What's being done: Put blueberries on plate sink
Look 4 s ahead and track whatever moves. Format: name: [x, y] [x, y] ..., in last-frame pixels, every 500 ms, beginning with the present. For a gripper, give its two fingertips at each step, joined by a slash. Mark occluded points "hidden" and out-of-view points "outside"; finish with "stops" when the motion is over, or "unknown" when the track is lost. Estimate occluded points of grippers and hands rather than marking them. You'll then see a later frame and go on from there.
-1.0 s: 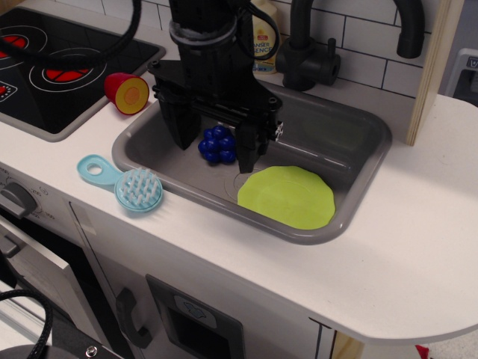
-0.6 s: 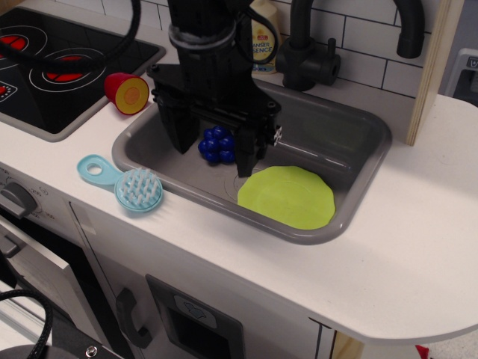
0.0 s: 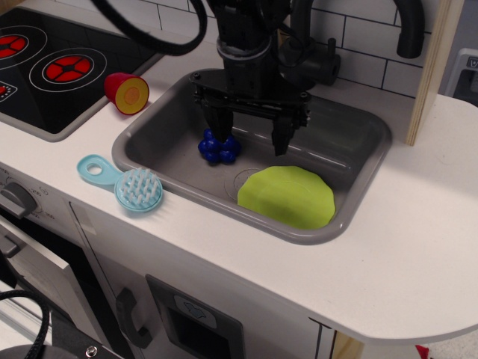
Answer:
blue toy blueberry cluster: [219, 145] [219, 145] [219, 145] [215, 144] [215, 142] [231, 148] [257, 155] [276, 174] [293, 188]
black robot gripper: [222, 142]/[280, 155] [200, 125]/[252, 135] [184, 128]/[234, 139] [186, 142]/[236, 152] [193, 144]/[236, 153] [207, 150]/[253, 159] [233, 158]/[280, 165] [251, 176]/[301, 185] [252, 185]/[311, 195]

